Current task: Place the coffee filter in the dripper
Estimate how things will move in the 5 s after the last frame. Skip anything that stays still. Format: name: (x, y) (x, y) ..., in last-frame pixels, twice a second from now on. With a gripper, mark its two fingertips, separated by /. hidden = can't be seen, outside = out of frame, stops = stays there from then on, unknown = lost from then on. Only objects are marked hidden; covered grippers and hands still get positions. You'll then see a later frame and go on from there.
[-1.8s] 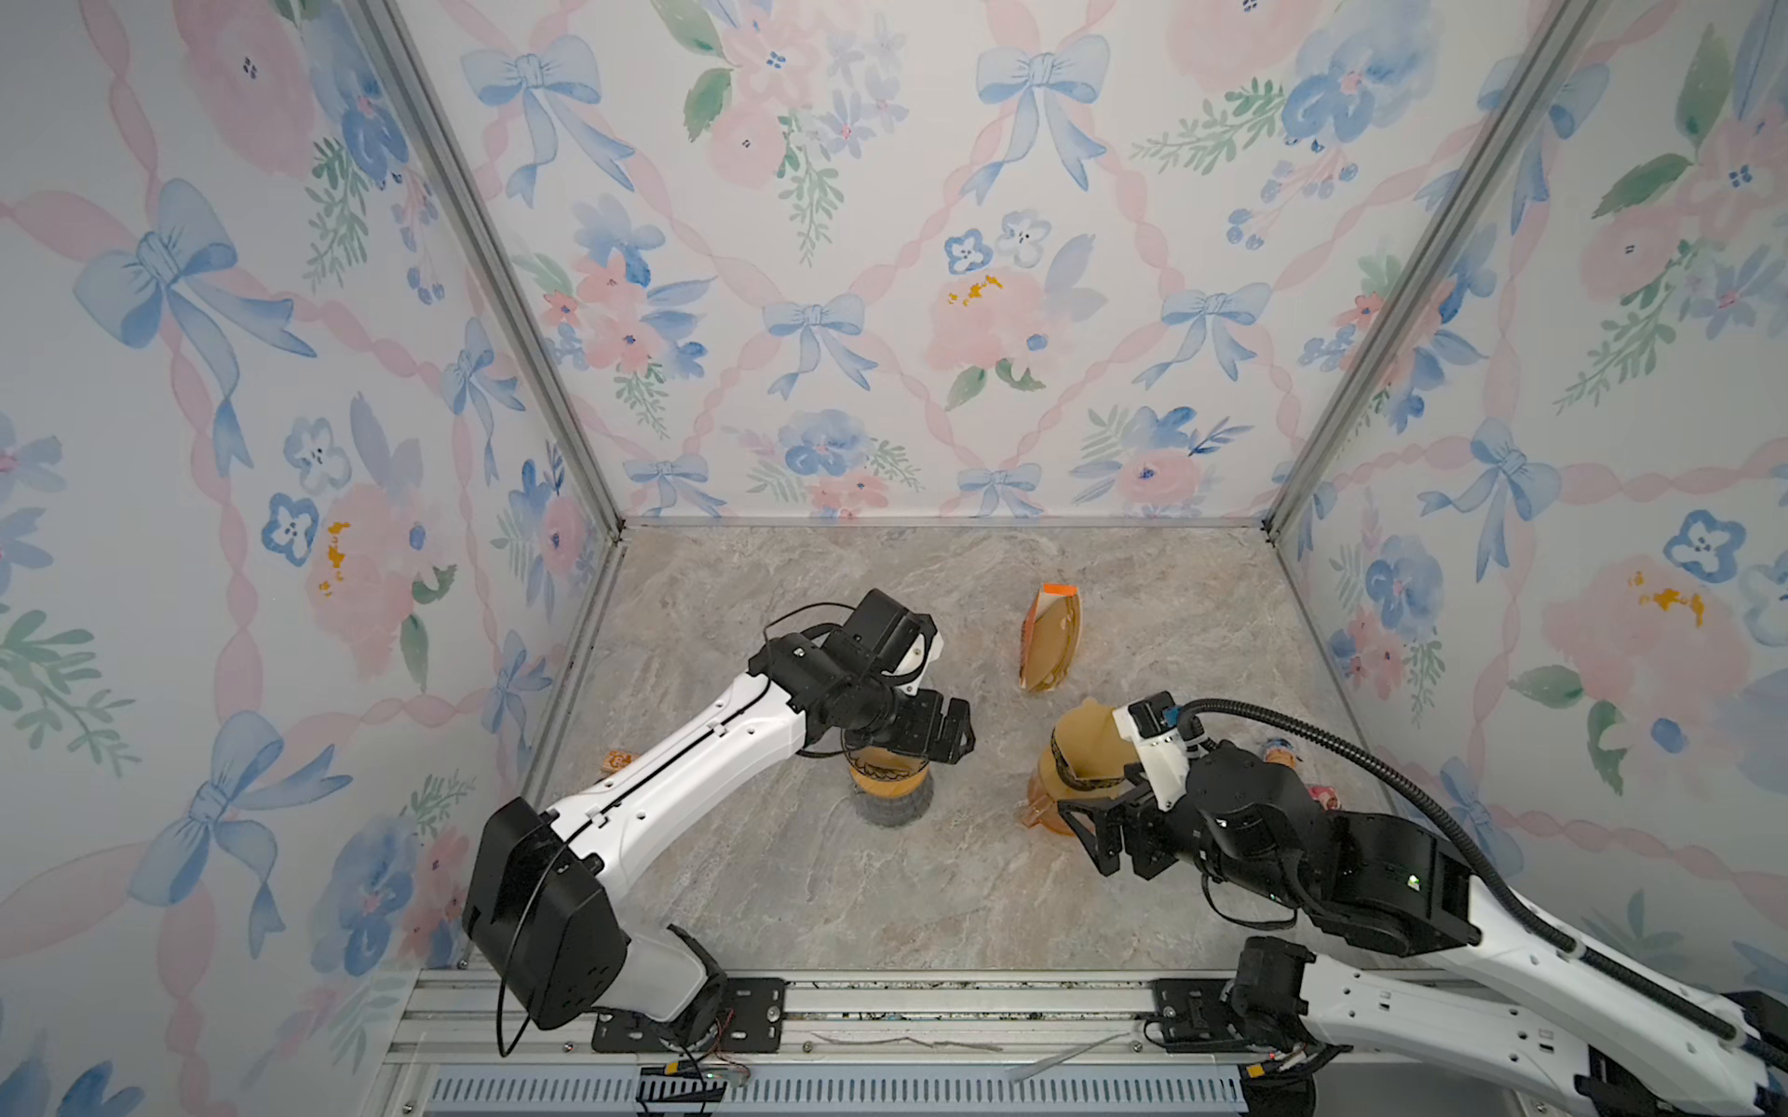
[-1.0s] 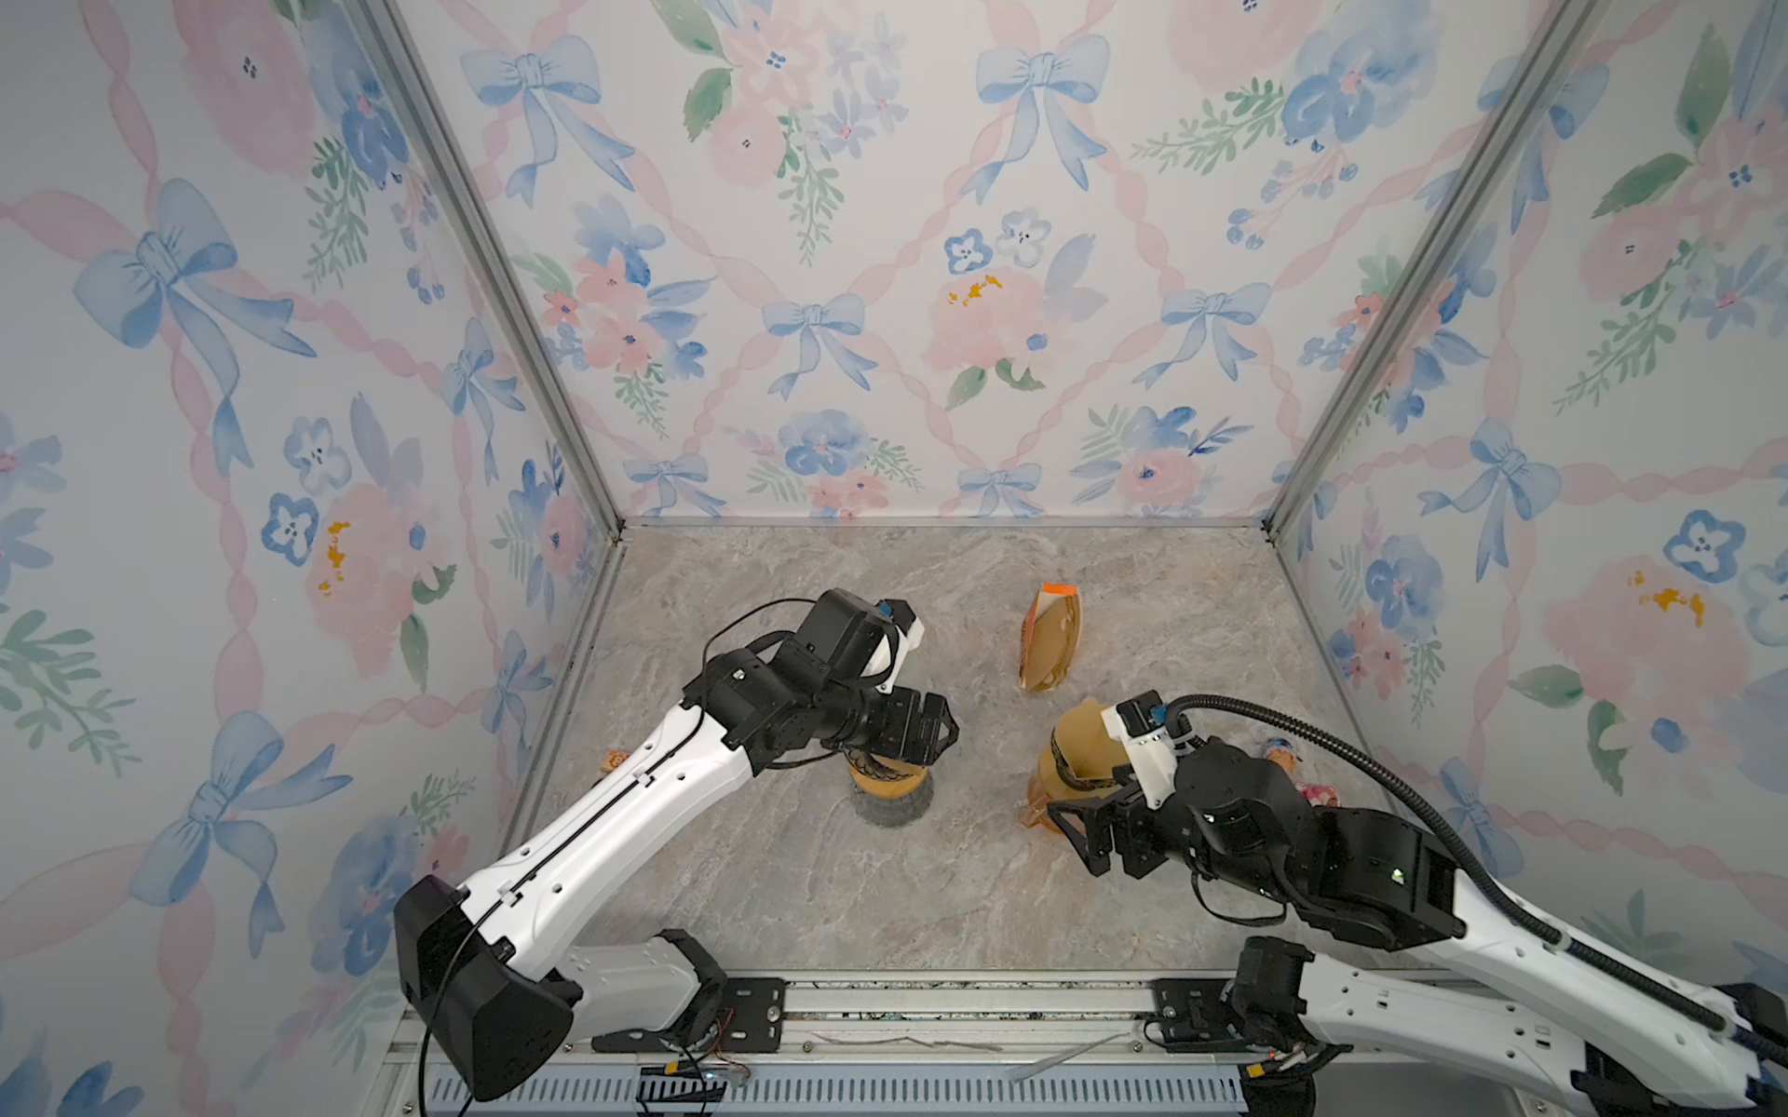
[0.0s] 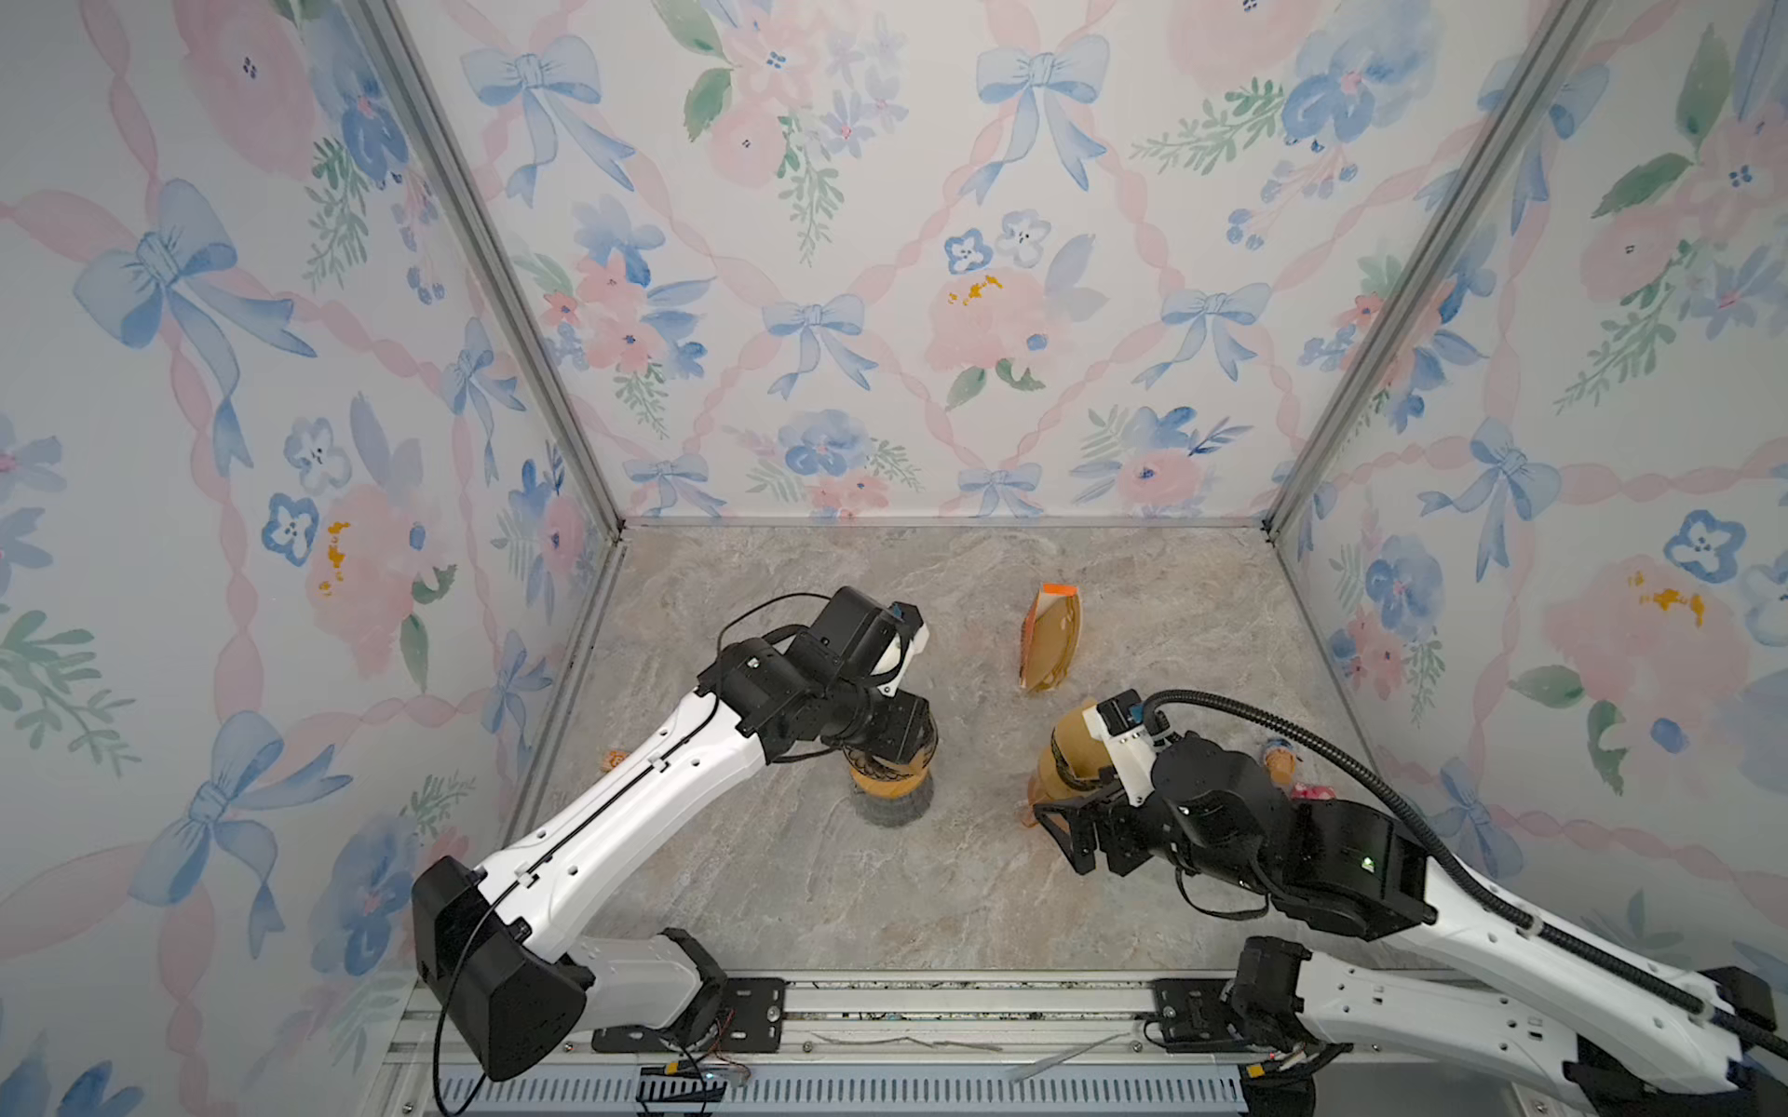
robot's right gripper: (1037, 809)/(1100, 774) (1033, 810)/(1096, 775) (1019, 795)/(1083, 764) (1008, 768)/(1073, 735) (1001, 771)/(1065, 735) (986, 774)/(1049, 730) (976, 782)/(1038, 734) (963, 775)/(1022, 722) stops

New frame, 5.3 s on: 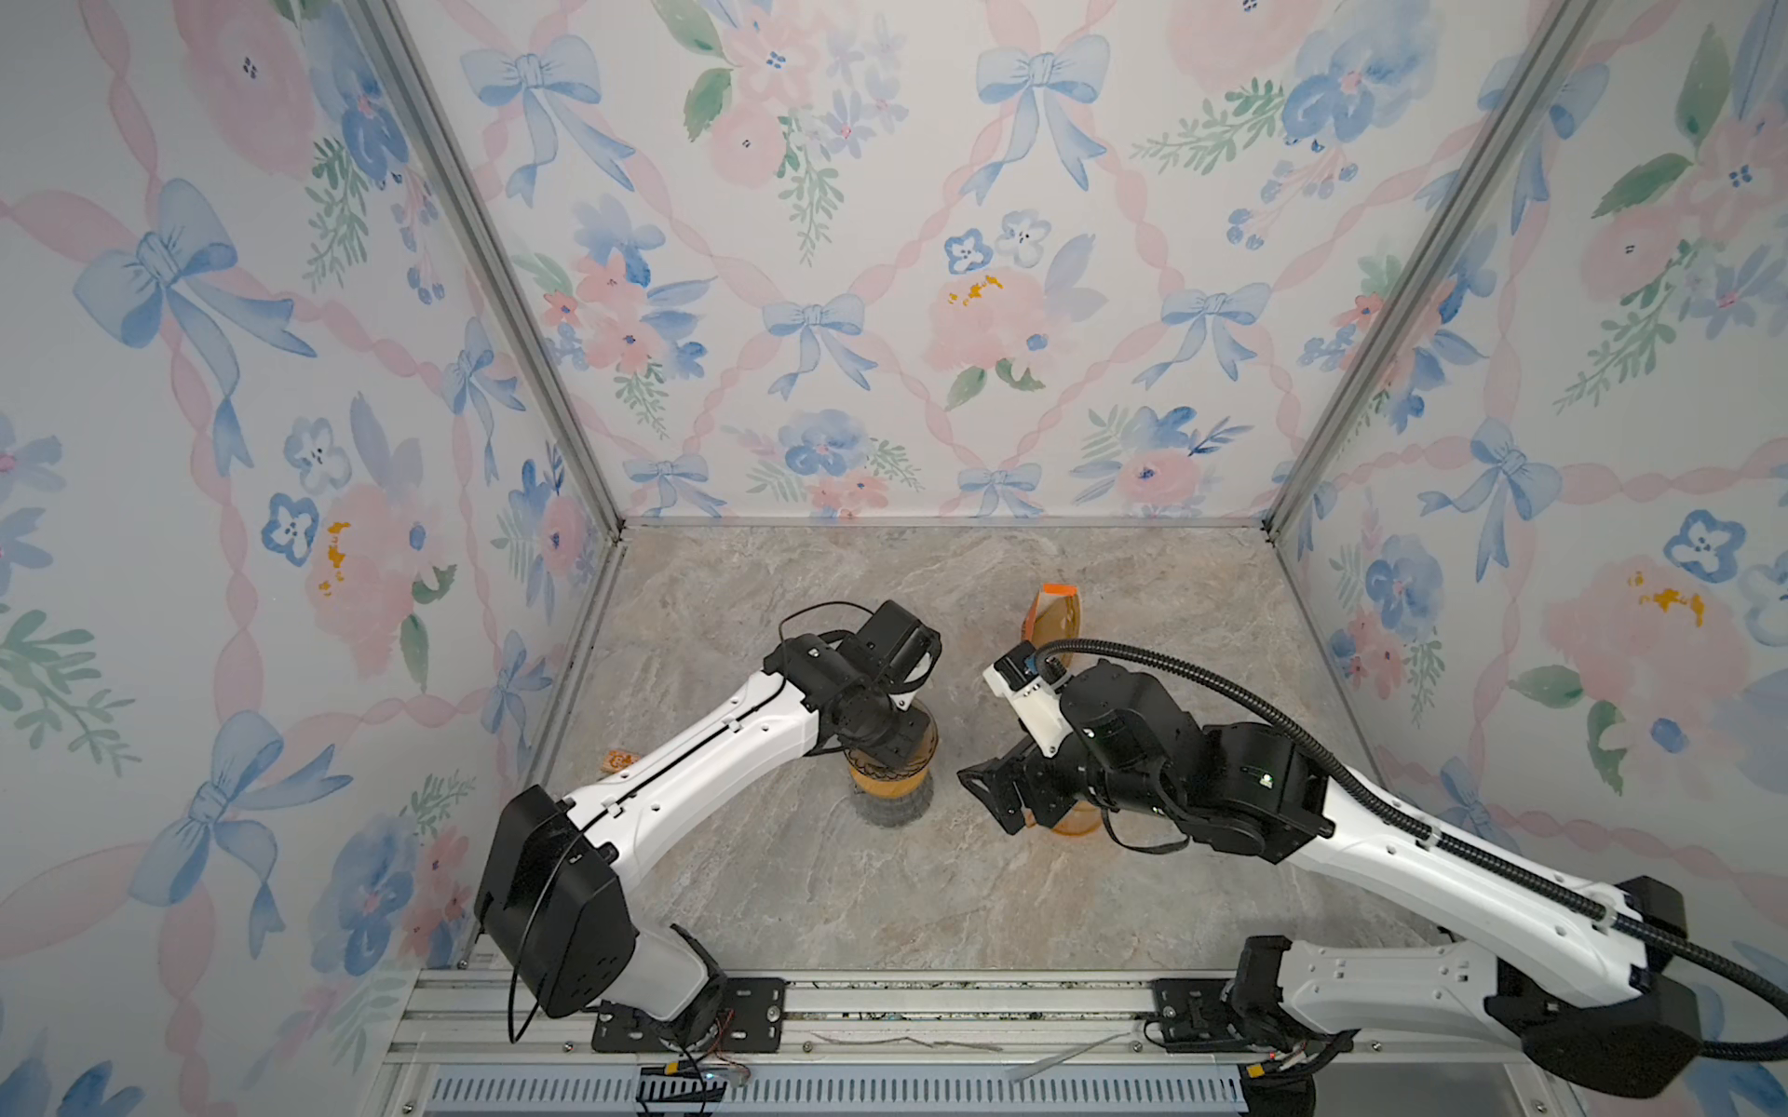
robot's left gripper: (883, 731)/(913, 747) (878, 735)/(914, 755) (882, 722)/(916, 741) (884, 715)/(914, 730) (833, 689)/(874, 698) (822, 735)/(879, 749) (807, 736)/(880, 751) (792, 735)/(865, 747) (797, 722)/(869, 732) (810, 732)/(880, 741) (812, 752)/(881, 761)
robot's right gripper: (962, 775)/(1021, 723) (957, 772)/(1017, 723) (950, 774)/(1010, 726) (942, 769)/(1002, 724) (925, 737)/(990, 703) (906, 724)/(970, 697) (908, 716)/(973, 693) (924, 720)/(990, 698) (932, 730)/(999, 709) (903, 714)/(966, 694) (886, 716)/(948, 697)

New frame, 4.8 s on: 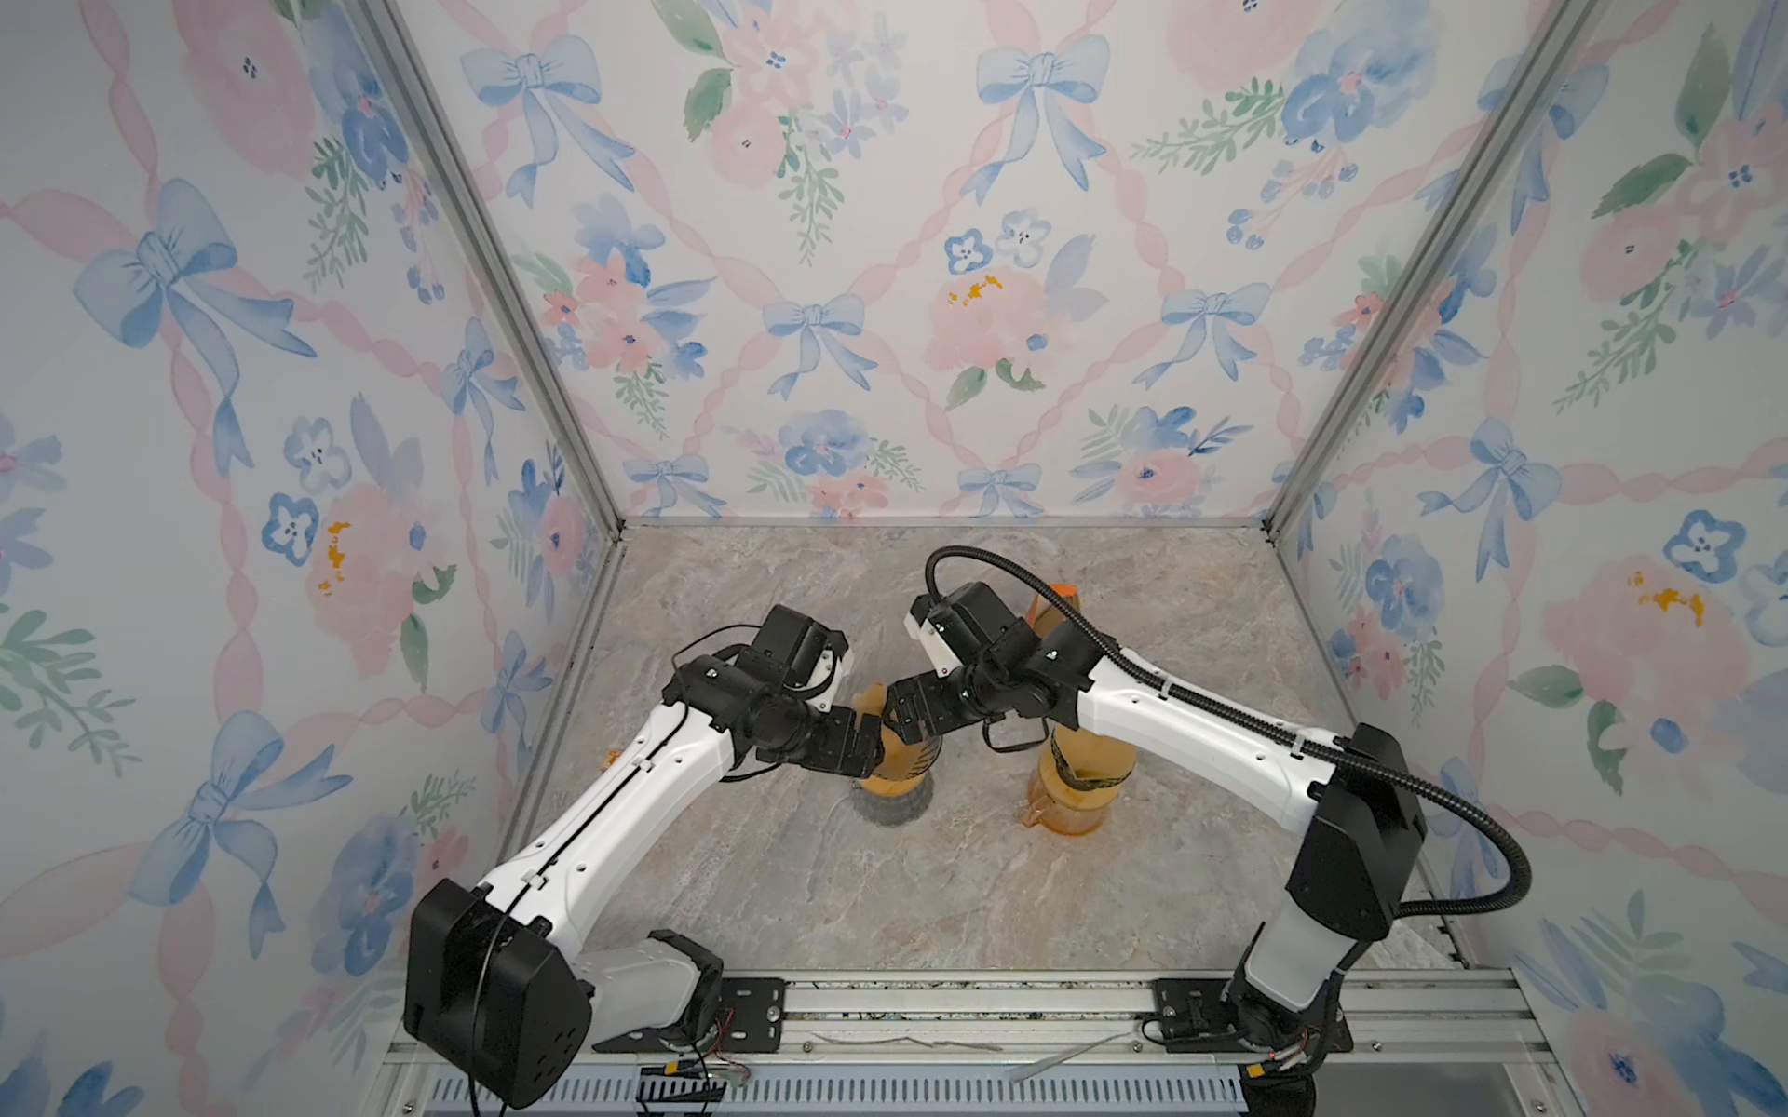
robot's left gripper: (813, 747)/(882, 757) (811, 749)/(881, 758) (802, 737)/(873, 742) (795, 731)/(865, 734) stops

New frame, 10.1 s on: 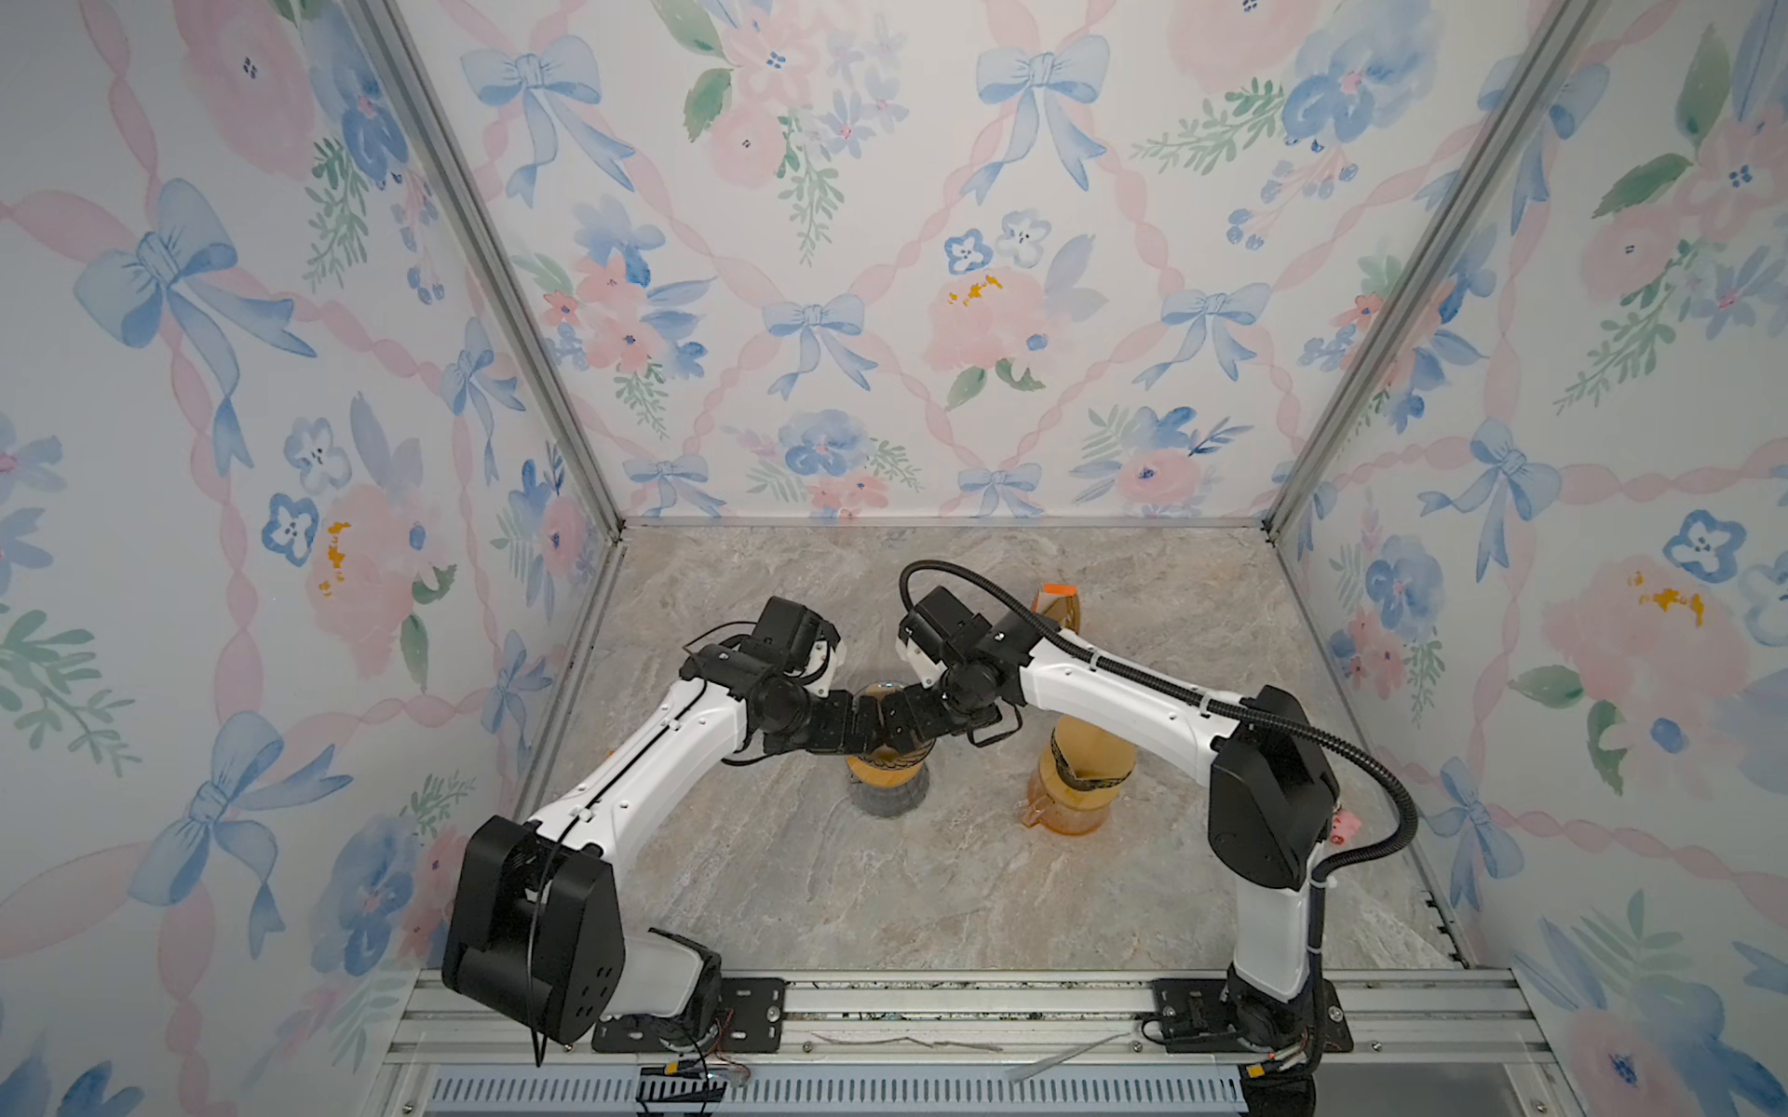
robot's right gripper: (889, 738)/(950, 719) (893, 741)/(955, 720) (891, 742)/(952, 720) (897, 713)/(960, 695) (896, 721)/(958, 702) (900, 720)/(963, 700) (898, 720)/(961, 700) (905, 718)/(968, 696) (897, 710)/(959, 690) (909, 723)/(971, 704) (911, 703)/(972, 688)

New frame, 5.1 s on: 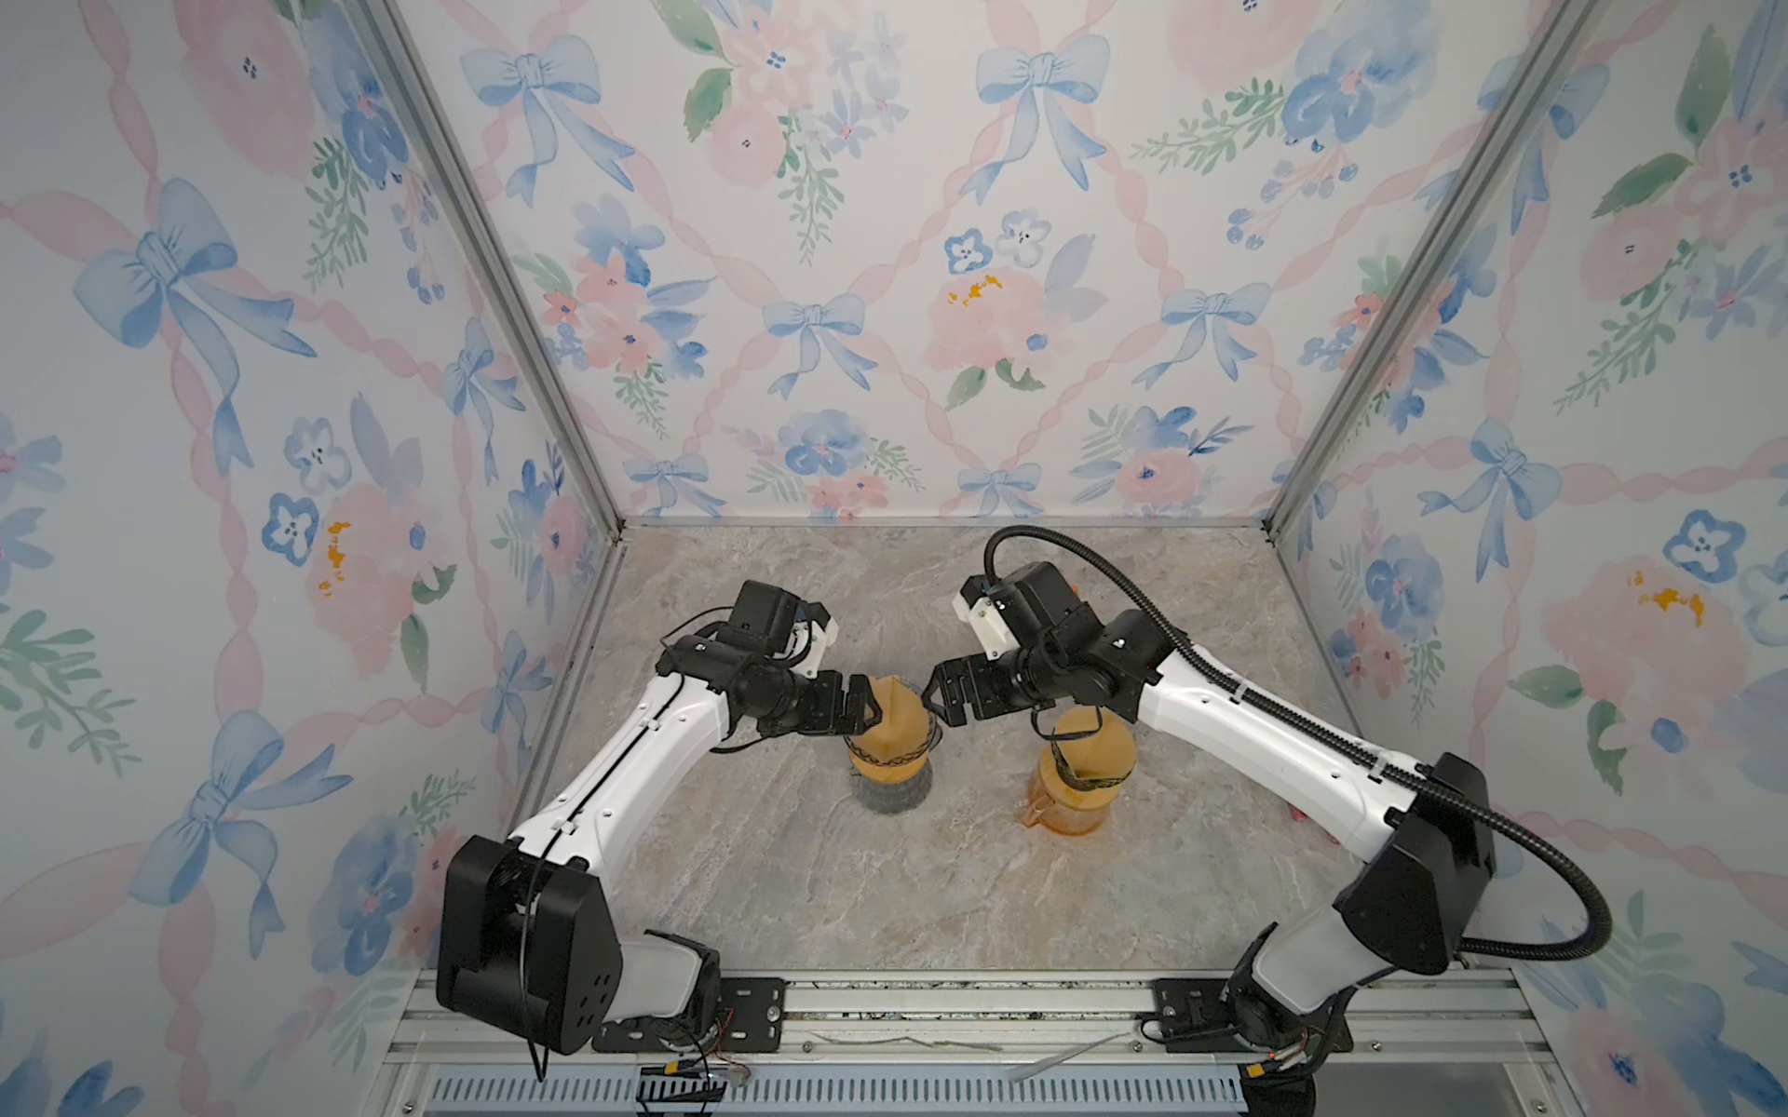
robot's left gripper: (817, 721)/(880, 717) (813, 696)/(877, 698) (800, 653)/(868, 660) (746, 626)/(817, 625) (704, 682)/(775, 679) stops
robot's right gripper: (925, 699)/(986, 685) (982, 693)/(1047, 672) (1069, 673)/(1143, 655) (1147, 666)/(1229, 667) (1171, 664)/(1248, 678) (1173, 674)/(1250, 690) (1174, 662)/(1253, 675) (1159, 673)/(1233, 678) (1157, 680)/(1226, 685) (1154, 669)/(1223, 674) (1145, 671)/(1210, 671)

